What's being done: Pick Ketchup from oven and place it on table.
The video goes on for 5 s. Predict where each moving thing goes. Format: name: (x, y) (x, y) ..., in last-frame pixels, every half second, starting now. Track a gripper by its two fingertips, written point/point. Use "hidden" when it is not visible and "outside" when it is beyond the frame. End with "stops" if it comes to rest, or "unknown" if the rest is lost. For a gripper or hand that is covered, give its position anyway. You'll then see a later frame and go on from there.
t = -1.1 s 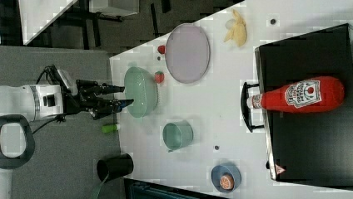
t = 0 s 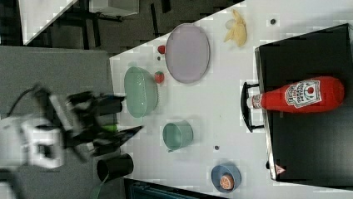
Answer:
red plush ketchup bottle: (302, 96) (302, 96) (302, 99) (301, 102) (301, 102) (302, 100) (250, 97) (178, 93) (121, 92) (149, 107) (177, 121)
black robot gripper: (126, 98)/(143, 127) (208, 85)/(220, 120) (248, 84)/(255, 120) (289, 84)/(290, 121) (308, 84)/(307, 120) (303, 83)/(305, 117) (250, 78)/(256, 107) (178, 73)/(190, 94) (123, 71)/(138, 86) (151, 88)/(164, 102) (180, 105)/(190, 119)

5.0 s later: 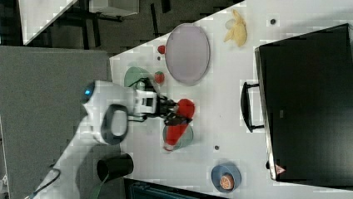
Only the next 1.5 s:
red plush ketchup bottle: (179, 123) (194, 122) (209, 120) (218, 120)
black robot gripper: (182, 106)/(192, 120) (185, 104)/(195, 120) (188, 103)/(198, 120) (189, 102)/(199, 120)

